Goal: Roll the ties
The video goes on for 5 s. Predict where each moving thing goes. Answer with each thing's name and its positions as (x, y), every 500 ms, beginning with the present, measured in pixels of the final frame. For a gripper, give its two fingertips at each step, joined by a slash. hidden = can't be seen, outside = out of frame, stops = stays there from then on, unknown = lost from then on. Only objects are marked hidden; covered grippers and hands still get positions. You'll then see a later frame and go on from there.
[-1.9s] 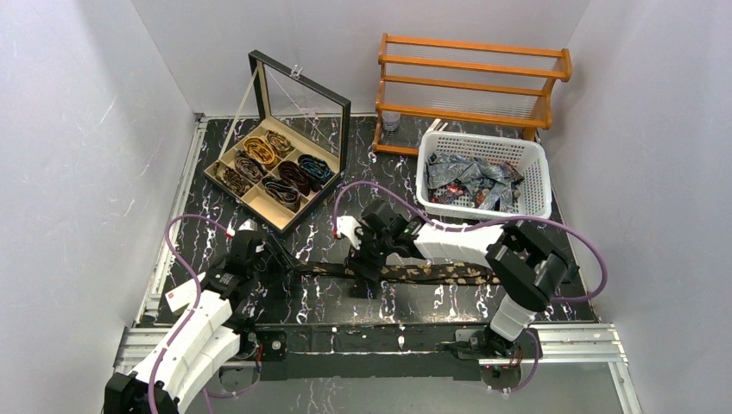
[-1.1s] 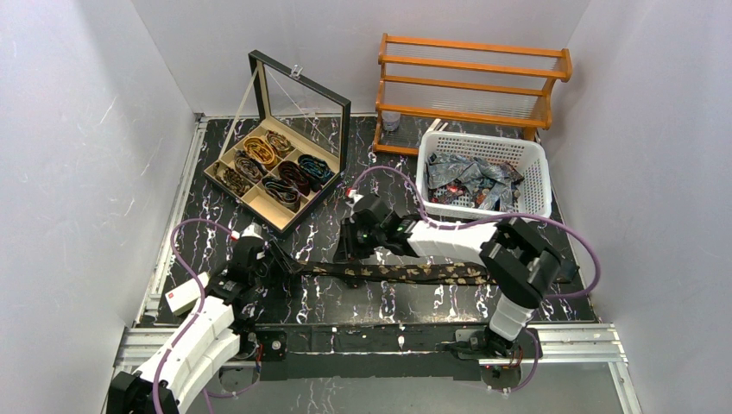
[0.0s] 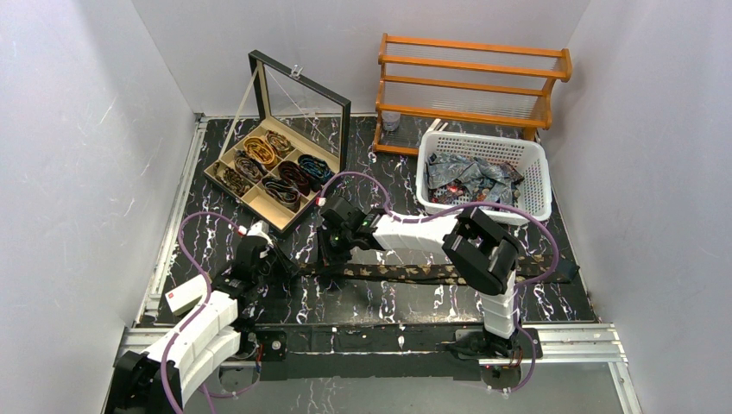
right gripper: (321, 265)/(331, 266) (321, 263)/(332, 266) (314, 261)/(325, 266) (316, 276)/(330, 283) (316, 276)/(332, 285) (318, 273)/(331, 278) (318, 273)/(331, 278) (313, 267)/(327, 276) (322, 268)/(334, 271) stops

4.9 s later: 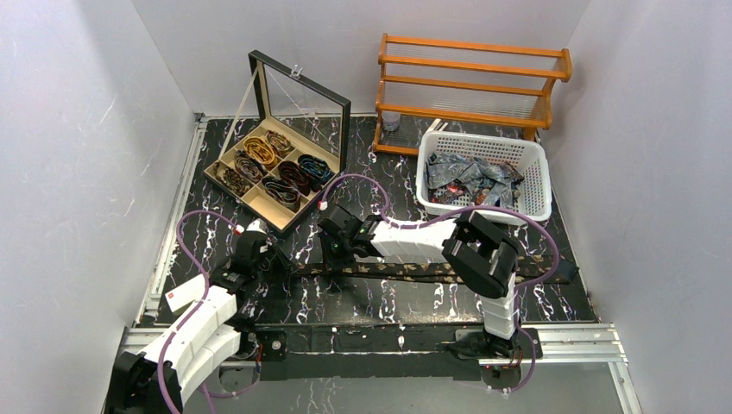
left gripper: (289, 272)/(295, 268) (289, 271)/(295, 267) (295, 262)/(300, 256) (297, 255)/(303, 251) (293, 256)/(298, 251) (302, 255)/(308, 250) (314, 254)/(321, 248) (327, 251)/(337, 244) (340, 249)/(354, 241) (322, 250)/(337, 242) (294, 253)/(311, 244)
right gripper: (327, 266)/(337, 269) (326, 264)/(336, 267) (326, 265)/(336, 266) (329, 261)/(340, 262) (329, 256)/(340, 257) (327, 253)/(337, 254) (330, 251)/(341, 252) (348, 239)/(361, 240) (366, 227)/(381, 228) (353, 243)/(370, 248) (329, 268)/(348, 277)

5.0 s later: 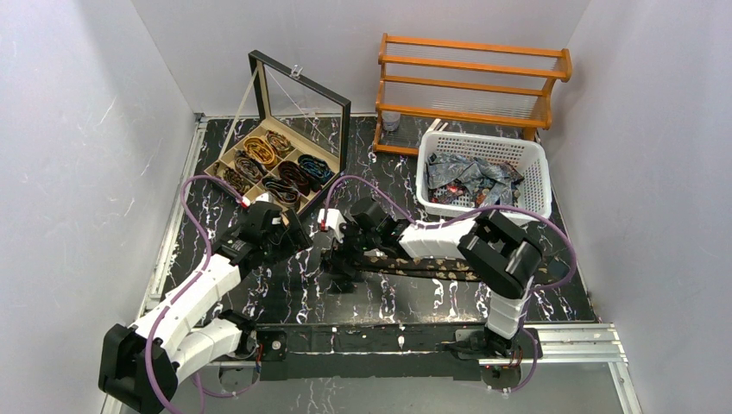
left gripper: (294, 253)/(311, 244) (293, 260)/(309, 251) (283, 269)/(299, 258) (283, 260)/(300, 250) (284, 253)/(303, 243) (288, 258)/(308, 248) (291, 266)/(312, 254) (293, 272)/(315, 259) (296, 276)/(318, 262) (300, 279)/(323, 265) (304, 280)/(327, 268)
right gripper: (329, 268)/(348, 277) (327, 270)/(343, 278) (319, 282)/(334, 289) (333, 275)/(348, 280) (344, 270)/(360, 273) stops

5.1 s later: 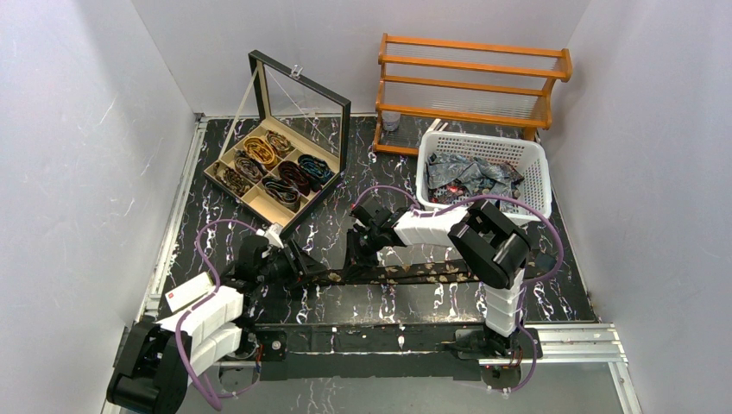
left gripper: (305, 280)/(327, 269) (307, 280)/(322, 271) (310, 277)/(320, 270) (307, 268)/(315, 263) (309, 267)/(316, 261) (323, 264)/(332, 256) (343, 245)/(359, 228) (373, 244)/(387, 226) (380, 246)/(393, 220) (301, 257)/(316, 248) (291, 262)/(308, 252)
right gripper: (345, 271)/(356, 273) (344, 271)/(354, 273) (341, 268)/(353, 270) (346, 254)/(357, 253) (338, 258)/(350, 257) (334, 254)/(345, 253) (353, 246)/(366, 246) (389, 239)/(403, 244) (392, 236)/(406, 240) (347, 254)/(365, 269) (333, 270)/(356, 281)

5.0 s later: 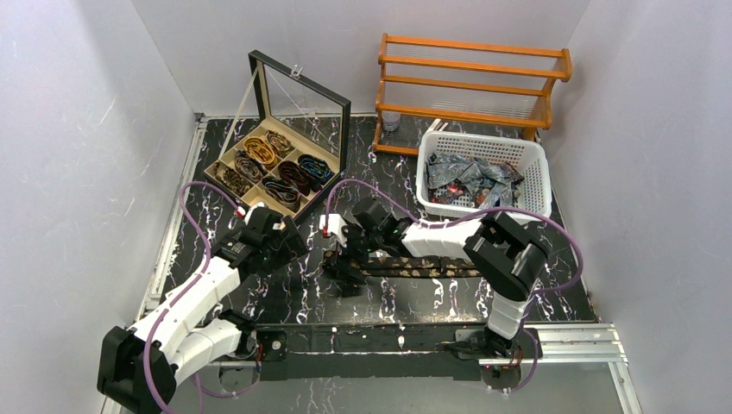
left gripper: (291, 262)/(308, 252) (292, 266)/(309, 256) (292, 268)/(310, 257) (290, 268)/(308, 257) (289, 266)/(307, 255) (294, 261)/(312, 249) (297, 262)/(317, 250) (300, 265)/(320, 252) (305, 268)/(325, 254) (308, 270)/(328, 255) (317, 271)/(334, 258)
right gripper: (333, 270)/(356, 281) (328, 273)/(347, 282) (328, 274)/(345, 282) (329, 263)/(346, 273) (349, 252)/(367, 256) (354, 258)/(370, 262) (355, 261)/(371, 264) (355, 261)/(371, 263) (355, 258)/(368, 261) (358, 258)/(369, 261) (363, 262)/(374, 263)

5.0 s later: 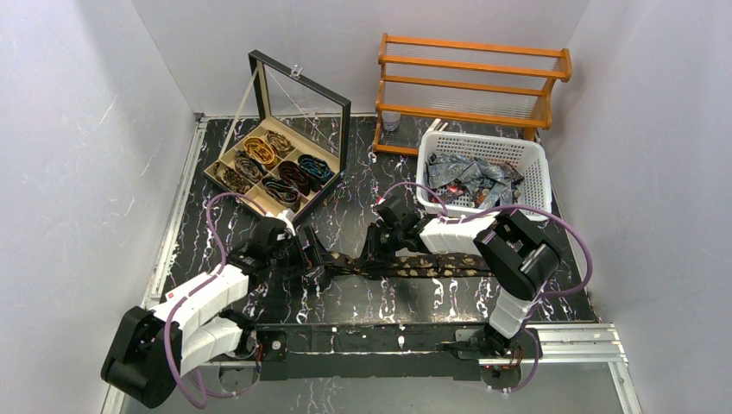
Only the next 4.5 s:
black tie with gold floral pattern: (419, 266) (419, 266) (419, 266) (417, 264) (409, 258) (407, 257) (403, 256) stops
left gripper: (317, 271)/(334, 258) (326, 270)/(345, 260) (334, 270)/(344, 262) (325, 264)/(334, 257) (314, 259)/(321, 252) (318, 261)/(325, 253) (348, 237)/(362, 222) (382, 246)/(393, 232) (371, 242)/(382, 224) (306, 254)/(320, 246)
right gripper: (363, 262)/(374, 263) (364, 261)/(375, 263) (363, 260)/(375, 262) (359, 261)/(373, 264) (363, 248)/(378, 251) (365, 248)/(380, 251) (376, 242)/(390, 245) (395, 239)/(408, 245) (386, 240)/(403, 245) (349, 250)/(368, 265)

